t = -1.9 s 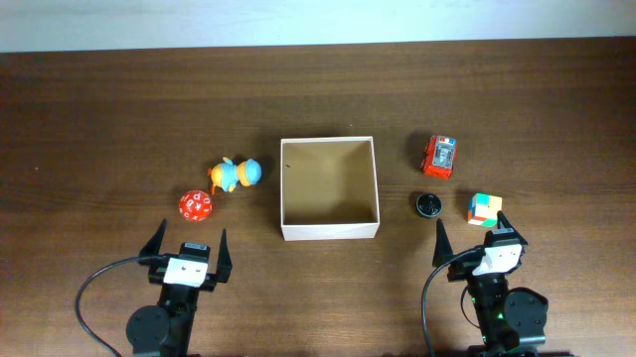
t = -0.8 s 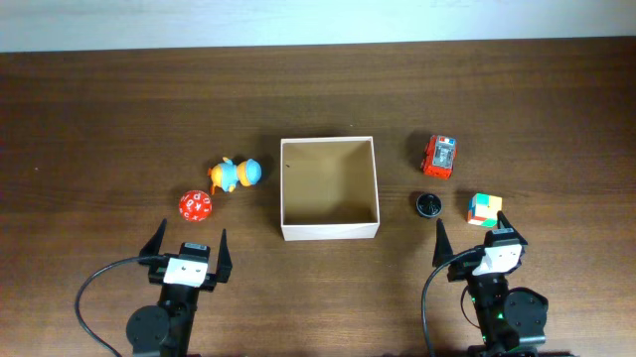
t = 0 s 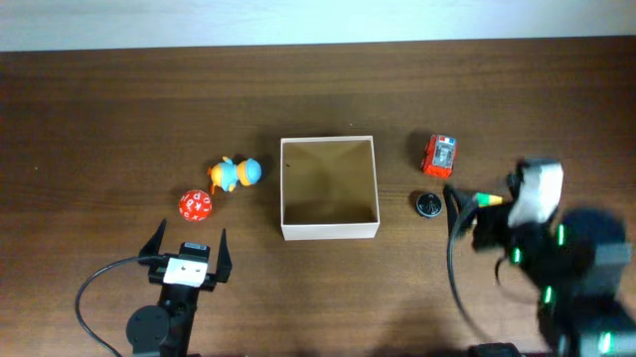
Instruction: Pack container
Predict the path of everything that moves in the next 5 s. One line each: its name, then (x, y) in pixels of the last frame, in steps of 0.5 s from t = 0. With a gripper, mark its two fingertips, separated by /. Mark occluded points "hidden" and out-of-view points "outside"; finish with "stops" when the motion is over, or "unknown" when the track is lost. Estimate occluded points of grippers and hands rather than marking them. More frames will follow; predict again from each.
red toy car: (439, 157) (439, 157) (439, 157) (439, 157) (439, 157) (439, 157) (439, 156) (438, 156) (440, 159) (443, 138) (410, 110)
robot's right gripper: (446, 185)/(500, 176) (408, 115)/(452, 118) (426, 132)/(471, 147) (423, 151)/(465, 165) (418, 149)/(461, 158) (418, 144)/(460, 152) (417, 152)/(456, 158) (425, 153)/(448, 157) (427, 159)/(449, 162) (426, 137)/(448, 140) (389, 105)/(405, 107)

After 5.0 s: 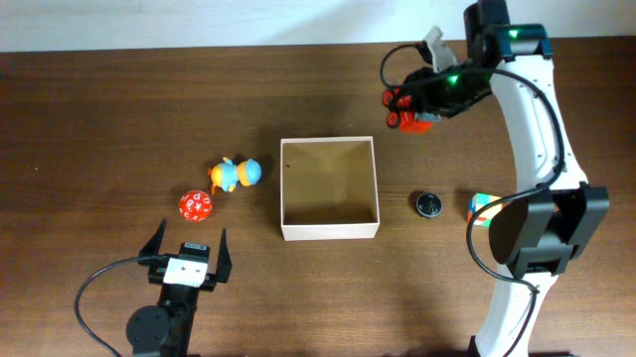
red toy car: (410, 110) (357, 134) (303, 159) (311, 167) (308, 170) (303, 168) (302, 168) (302, 168) (306, 177) (309, 185) (309, 185)
robot's right gripper: (389, 105)/(405, 107) (319, 126)/(333, 123) (289, 156)/(312, 149) (297, 165)/(320, 162) (294, 167)/(317, 166) (290, 163)/(313, 163) (288, 163)/(314, 162) (289, 165)/(315, 164) (290, 167)/(317, 166) (289, 168)/(318, 166) (315, 169)/(323, 167)

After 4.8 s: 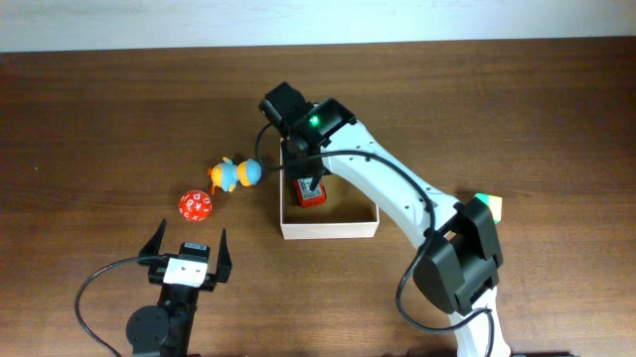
red toy car: (309, 185) (308, 185) hidden hidden hidden hidden hidden hidden hidden (303, 177) (299, 176)
robot's right gripper: (301, 167)/(320, 164) (327, 185)/(334, 184) (323, 202)/(330, 201) (309, 202)/(317, 200) (301, 194)/(309, 192) (299, 191)/(307, 188) (311, 199)/(318, 196) (322, 175)/(330, 172) (332, 181)/(339, 178) (317, 182)/(324, 180) (311, 177)/(319, 175)

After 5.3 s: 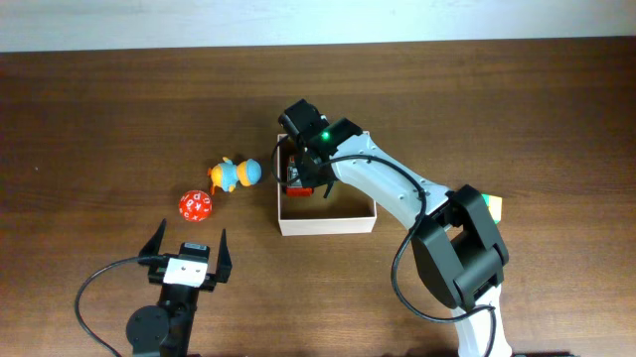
robot's right gripper: (319, 172)/(326, 170) (313, 168)/(320, 165) (311, 169)/(318, 166) (320, 159)/(328, 156) (310, 138)/(342, 127) (341, 136)/(379, 128) (484, 107)/(533, 121) (522, 207)/(567, 232) (492, 195)/(534, 220) (472, 188)/(512, 202) (463, 199)/(498, 208)

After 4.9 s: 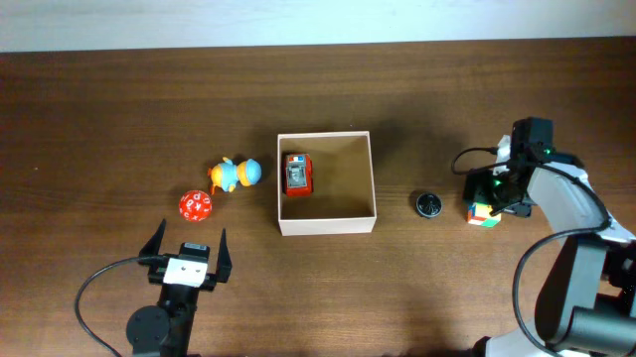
multicoloured puzzle cube: (485, 210) (482, 209) (479, 208) (472, 151) (435, 123) (356, 138) (292, 150) hidden hidden hidden (354, 152)
robot's right gripper: (465, 197)/(500, 206) (467, 205)/(490, 210) (467, 203)/(486, 208) (464, 166)/(482, 171) (445, 80)/(455, 82) (322, 116)/(331, 109) (284, 149)/(303, 138) (305, 145)/(325, 138) (322, 152)/(342, 149) (340, 151)/(361, 150) (345, 147)/(366, 147)

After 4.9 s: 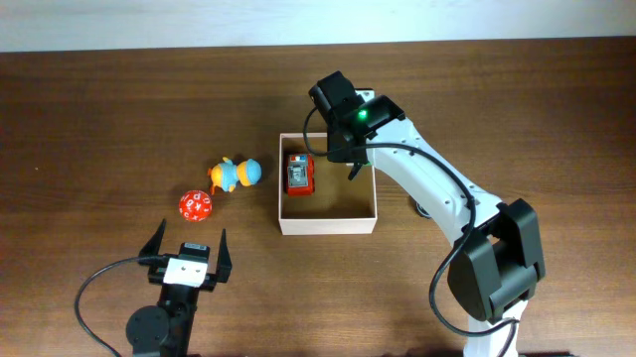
robot's right gripper: (346, 147)/(367, 147) (345, 148)/(366, 147) (343, 148)/(366, 147) (338, 149)/(363, 148) (331, 168)/(345, 166) (334, 189)/(347, 187) (335, 191)/(347, 189) (332, 187)/(345, 184) (332, 195)/(345, 192) (332, 197)/(345, 194) (337, 188)/(350, 185)

